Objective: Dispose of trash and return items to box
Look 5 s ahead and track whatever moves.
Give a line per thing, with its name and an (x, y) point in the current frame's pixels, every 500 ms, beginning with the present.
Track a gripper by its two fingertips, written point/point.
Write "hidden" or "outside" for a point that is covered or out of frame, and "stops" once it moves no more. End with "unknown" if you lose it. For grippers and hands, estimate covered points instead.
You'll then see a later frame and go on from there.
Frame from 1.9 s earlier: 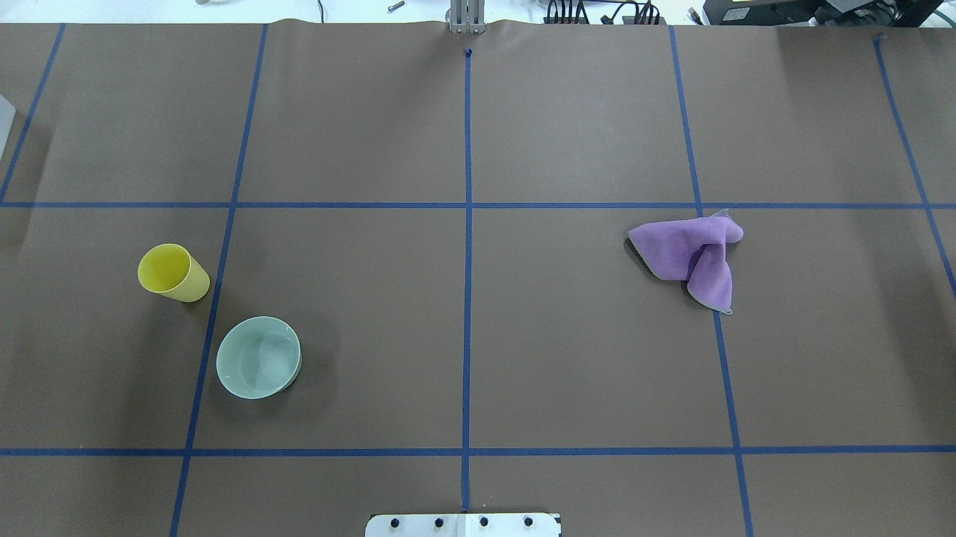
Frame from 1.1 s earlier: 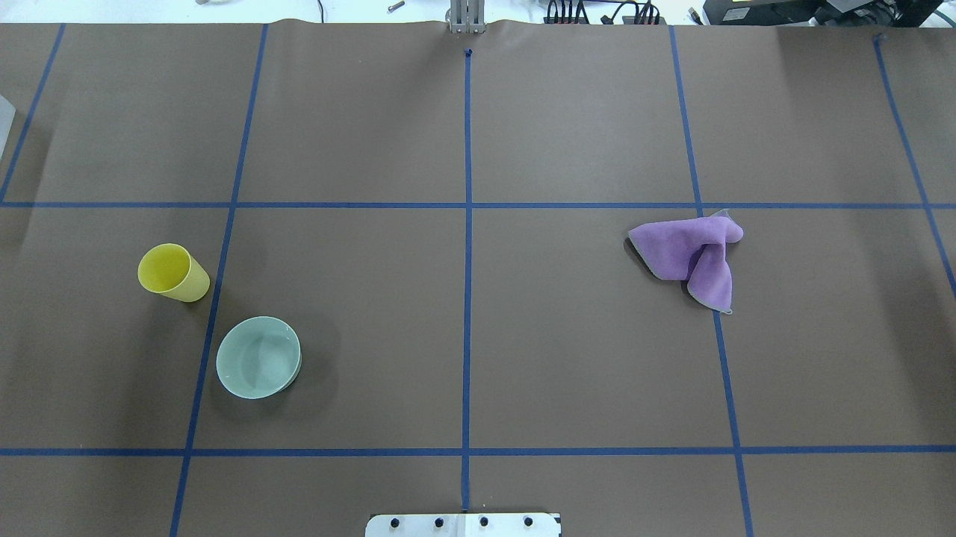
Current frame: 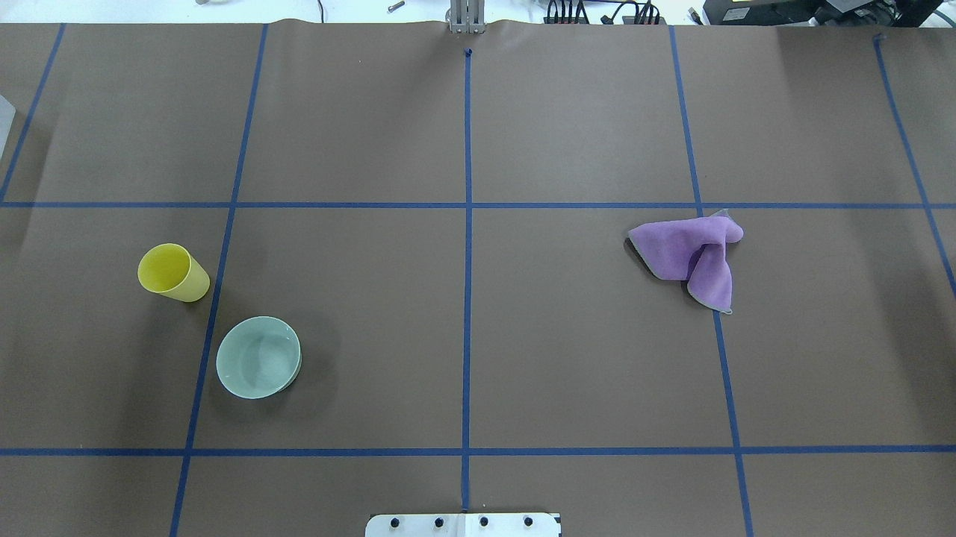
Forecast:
yellow cup: (173, 273) (173, 273) (173, 273) (173, 273) (173, 273) (173, 273) (173, 273) (173, 273) (173, 273) (156, 262) (136, 249)
left gripper: outside outside outside outside outside (75, 162)/(25, 178) (135, 220)/(74, 235) (157, 256)/(99, 268) (165, 271)/(112, 279) (144, 264)/(103, 269) (119, 254)/(91, 256)

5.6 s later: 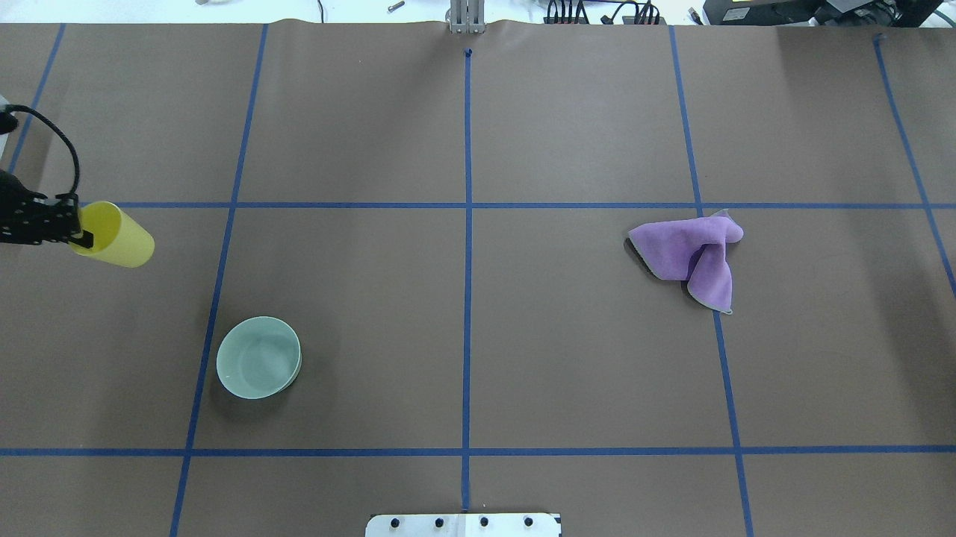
left gripper: (91, 242)/(78, 242) outside outside outside outside outside outside outside outside outside (69, 100)/(28, 119)

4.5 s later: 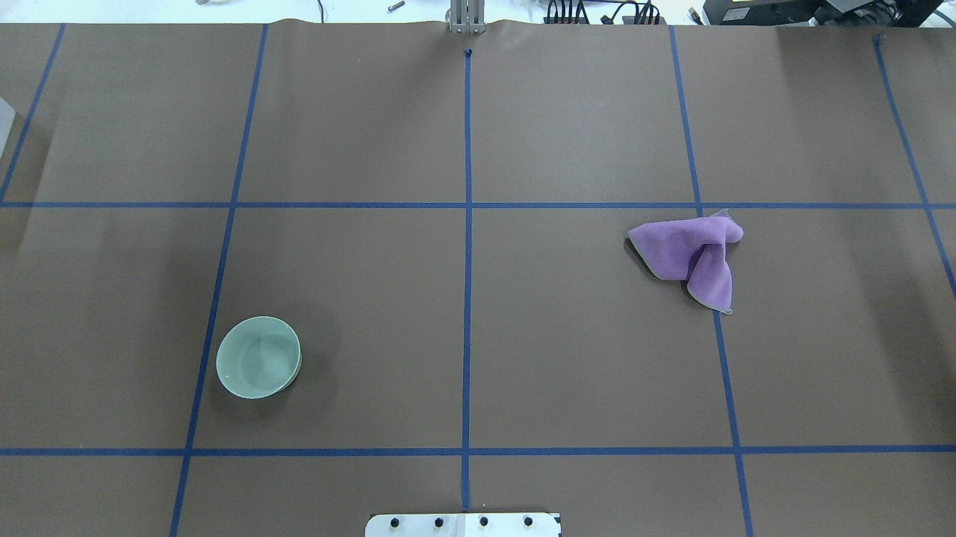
left gripper: outside (64, 96)/(24, 115) (206, 206)/(146, 231) (249, 280)/(192, 301) (245, 317)/(189, 335) (240, 345)/(189, 359) (231, 358)/(197, 366) (221, 370)/(204, 374) outside outside outside

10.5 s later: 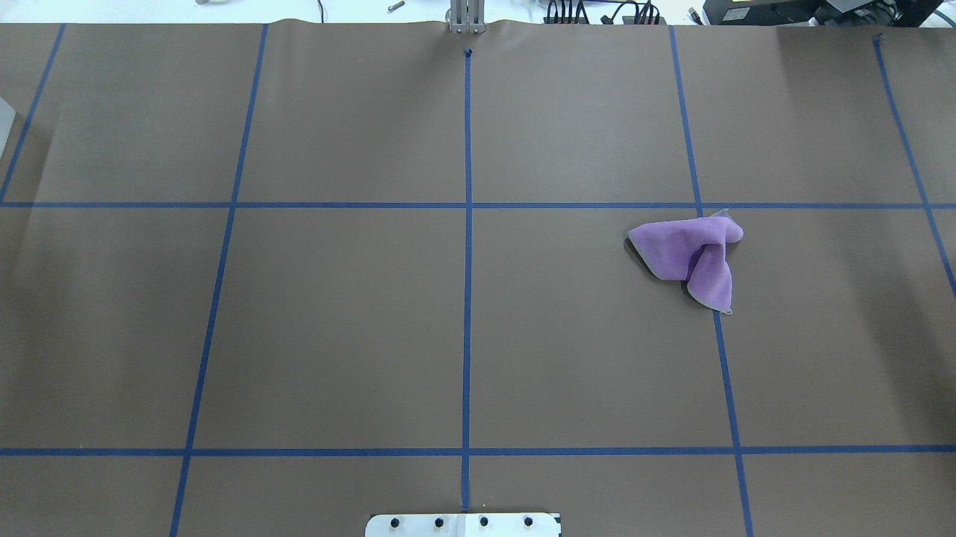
purple cloth: (690, 257) (690, 257) (690, 257) (690, 257) (690, 257) (690, 257) (690, 257) (693, 243) (698, 226) (701, 213) hidden
right gripper: outside outside outside (918, 210)/(935, 209) (816, 219)/(866, 216) (721, 232)/(780, 225) (686, 247)/(742, 237) (692, 235)/(733, 227) (709, 214)/(731, 209) (720, 200)/(729, 197) outside

